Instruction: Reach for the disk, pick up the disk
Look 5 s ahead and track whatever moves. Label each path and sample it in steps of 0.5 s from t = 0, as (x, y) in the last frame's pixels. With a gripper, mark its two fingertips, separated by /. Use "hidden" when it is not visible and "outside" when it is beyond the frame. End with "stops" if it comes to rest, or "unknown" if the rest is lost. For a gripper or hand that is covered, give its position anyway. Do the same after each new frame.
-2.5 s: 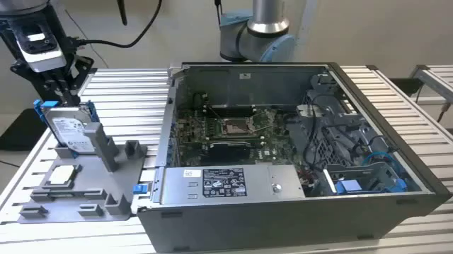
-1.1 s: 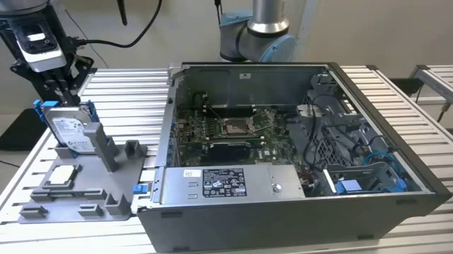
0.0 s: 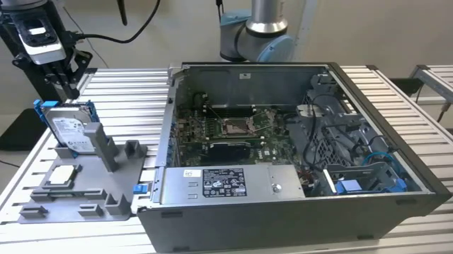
gripper: (81, 104)/(81, 104) (72, 105)/(72, 105) (63, 106)/(63, 106) (56, 106)/(56, 106) (51, 107)/(51, 107) stops

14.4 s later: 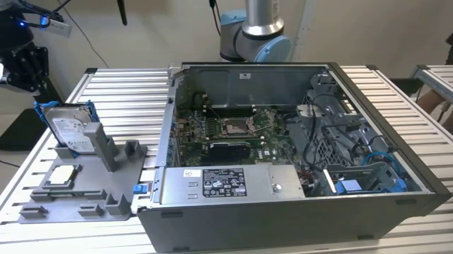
gripper: (50, 110)/(50, 110) (53, 110)/(53, 110) (58, 92)/(43, 120) (59, 90)/(45, 118) (62, 91)/(48, 118) (64, 92)/(51, 119) (62, 96)/(49, 123) (62, 97)/(49, 125) (60, 94)/(47, 121) (59, 95)/(45, 122) (60, 98)/(46, 126)

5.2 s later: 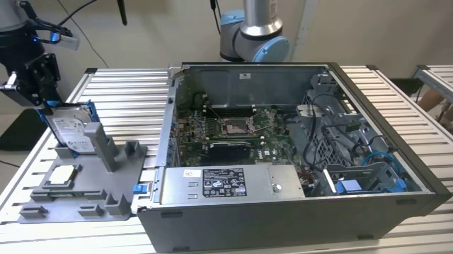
gripper: (61, 99)/(47, 127) (63, 102)/(50, 130) (64, 105)/(52, 133) (66, 108)/(54, 136) (68, 111)/(56, 139) (70, 114)/(58, 142) (72, 117)/(60, 144) (73, 118)/(62, 145) (73, 118)/(62, 146) (70, 135)/(70, 135) (70, 135)/(70, 135)

